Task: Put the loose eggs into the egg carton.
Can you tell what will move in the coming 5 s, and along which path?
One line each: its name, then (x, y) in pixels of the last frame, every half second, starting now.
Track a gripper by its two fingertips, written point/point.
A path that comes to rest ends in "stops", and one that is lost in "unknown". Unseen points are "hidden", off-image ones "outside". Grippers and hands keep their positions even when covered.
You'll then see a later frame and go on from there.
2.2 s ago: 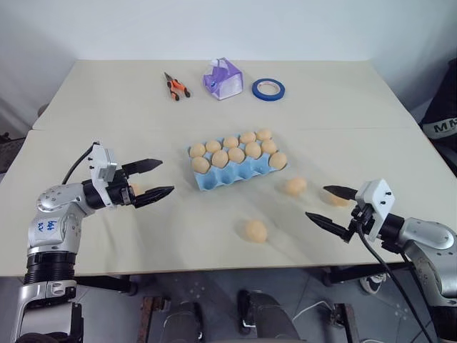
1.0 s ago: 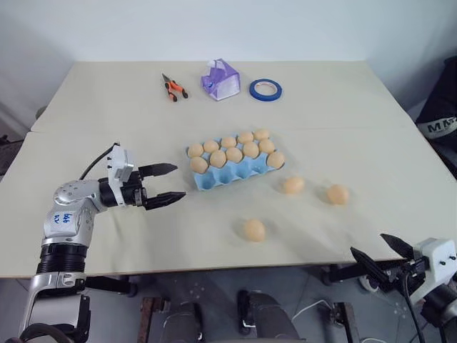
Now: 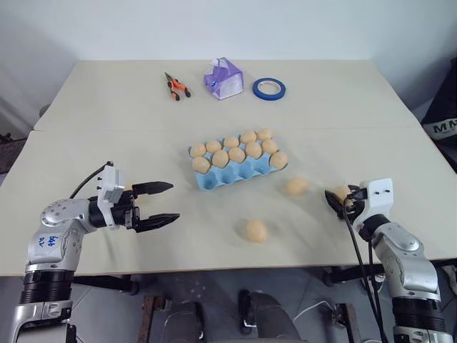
brown egg: (342, 195) (316, 172) (264, 153) (255, 162) (256, 162) stops
brown egg: (256, 231) (254, 231) (253, 231) (252, 231) (252, 230) (253, 230) (254, 220) (254, 194) (255, 168) (249, 161) (245, 164)
left gripper: (174, 186)/(180, 215) (172, 183)/(180, 213) (170, 180)/(179, 209) (167, 181)/(176, 209) (165, 181)/(175, 209) (164, 181)/(173, 209) (160, 185)/(168, 214) stops
right gripper: (347, 186)/(325, 190) (322, 164)/(304, 169) (269, 144)/(251, 153) (265, 158)/(245, 173) (286, 178)/(268, 199) (307, 197)/(291, 225) (290, 193)/(276, 221) (274, 174)/(262, 195) (257, 156)/(247, 170) (265, 158)/(253, 172) (290, 174)/(274, 193)

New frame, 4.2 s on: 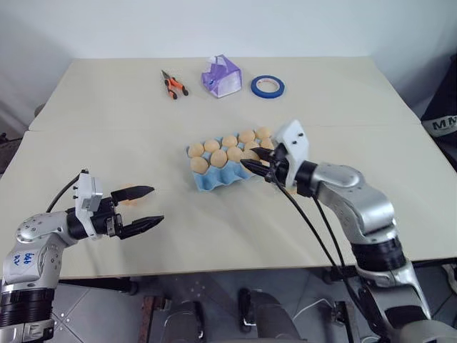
brown egg: (251, 159) (247, 162) (244, 165) (241, 167) (241, 167) (241, 167) (238, 168) (239, 168) hidden (237, 167) (237, 167)
brown egg: (295, 185) (294, 185) (294, 185) (293, 184) (294, 185) (296, 185) (277, 166) (231, 157) (220, 174) stops
left gripper: (154, 189)/(164, 217) (156, 187)/(165, 216) (157, 186)/(166, 215) (157, 185)/(166, 215) (148, 183)/(159, 213) (144, 185)/(156, 215) (143, 186)/(156, 215) (141, 185)/(156, 214) (137, 185)/(154, 214) (104, 170)/(133, 190) (50, 194)/(90, 196)
right gripper: (250, 149)/(240, 160) (275, 165)/(261, 180) (300, 181)/(283, 201) (333, 201)/(311, 222) (336, 197)/(313, 215) (312, 183)/(289, 195) (283, 158)/(261, 169) (239, 151)/(216, 164) (218, 155)/(199, 177) (243, 157)/(228, 184) (271, 182)/(268, 214)

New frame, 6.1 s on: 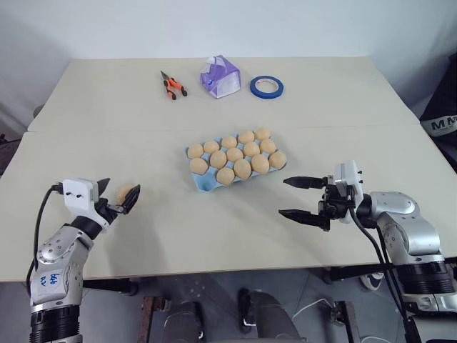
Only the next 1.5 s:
brown egg: (126, 196) (157, 185) (193, 172) (208, 169)
left gripper: (110, 179)/(139, 184) (147, 178)/(170, 185) (187, 166)/(204, 176) (204, 161)/(218, 176)

